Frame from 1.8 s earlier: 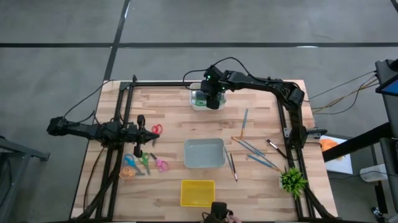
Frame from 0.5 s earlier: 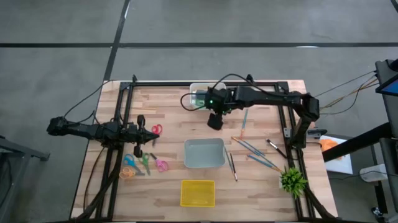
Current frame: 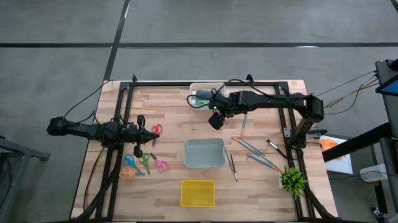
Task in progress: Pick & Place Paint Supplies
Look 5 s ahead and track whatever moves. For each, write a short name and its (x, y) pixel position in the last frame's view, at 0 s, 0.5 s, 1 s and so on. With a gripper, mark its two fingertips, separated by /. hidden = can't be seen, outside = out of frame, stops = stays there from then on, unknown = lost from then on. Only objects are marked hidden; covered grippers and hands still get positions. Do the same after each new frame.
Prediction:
blue paintbrush with orange bristles: (244, 123) (244, 123) (244, 123) (244, 123) (244, 123) (244, 123) (244, 122) (238, 118) (231, 125) (217, 136) (210, 147)
robot's right gripper: (217, 116)/(223, 110) (232, 116)/(240, 113) (242, 118)/(251, 118) (243, 120)/(251, 120) (243, 120)/(249, 120) (244, 120)/(244, 120) (242, 118)/(243, 118) (235, 115)/(236, 115) (220, 124)/(220, 123) (207, 138)/(207, 137) (204, 149)/(204, 148)

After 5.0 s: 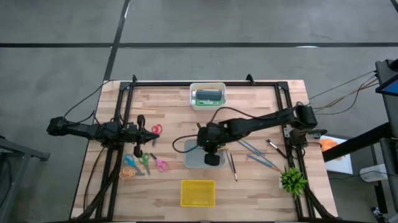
blue paintbrush with orange bristles: (210, 147) (208, 149) (206, 150) (204, 151) stops
robot's right gripper: (204, 149)/(204, 148) (202, 151)/(202, 151) (200, 152)/(200, 151) (199, 153)/(199, 150) (199, 151)/(199, 148) (211, 143)/(212, 140) (228, 147)/(230, 144) (232, 154)/(235, 152) (232, 157)/(235, 156) stops

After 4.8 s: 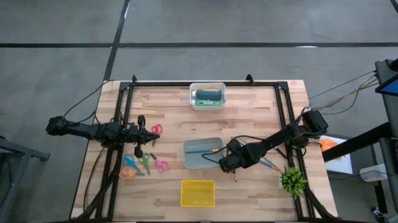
thin black paintbrush: (234, 167) (237, 166) (240, 166) (240, 161) (232, 154) (218, 152) (209, 153) (206, 156) stops
robot's right gripper: (232, 158)/(235, 157) (234, 158)/(234, 157) (235, 157)/(236, 157) (233, 153)/(234, 153) (226, 148)/(226, 147) (206, 145)/(206, 145) (200, 156)/(200, 155) (197, 157)/(197, 157) (197, 158)/(197, 155) (192, 152)/(192, 151) (186, 145)/(187, 144)

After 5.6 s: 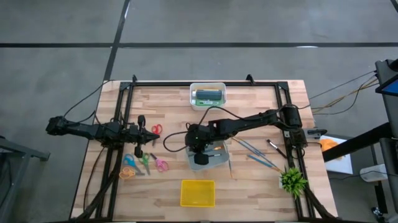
gray plastic bin: (207, 154) (204, 151) (202, 150) stops
robot's right gripper: (190, 151)/(190, 150) (186, 142)/(186, 141) (188, 139)/(188, 138) (207, 144)/(208, 143) (226, 152)/(227, 152) (233, 157)/(234, 156) (229, 162)/(230, 161) (228, 163)/(231, 160) (228, 163)/(231, 160) (231, 162)/(232, 161) (232, 162)/(232, 161)

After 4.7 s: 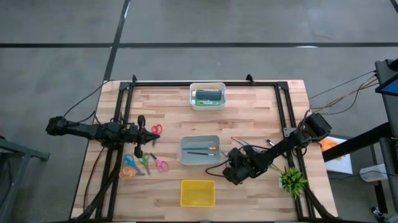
thin blue paintbrush: (233, 162) (235, 161) (235, 155) (230, 150) (216, 149) (207, 150) (204, 153) (201, 155) stops
robot's right gripper: (232, 162)/(232, 161) (233, 161)/(233, 161) (236, 156)/(237, 156) (231, 148)/(231, 147) (212, 145)/(212, 144) (208, 149)/(208, 148) (202, 153)/(202, 153) (201, 156)/(200, 155) (200, 156)/(199, 155) (199, 157)/(198, 154) (205, 149)/(204, 146)

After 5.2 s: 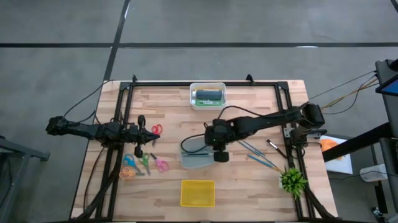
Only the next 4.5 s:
robot's right gripper: (212, 146)/(212, 143) (231, 152)/(231, 148) (245, 159)/(246, 156) (251, 161)/(253, 158) (251, 161)/(253, 159) (251, 162)/(252, 159) (249, 163)/(250, 161) (253, 161)/(255, 159) stops

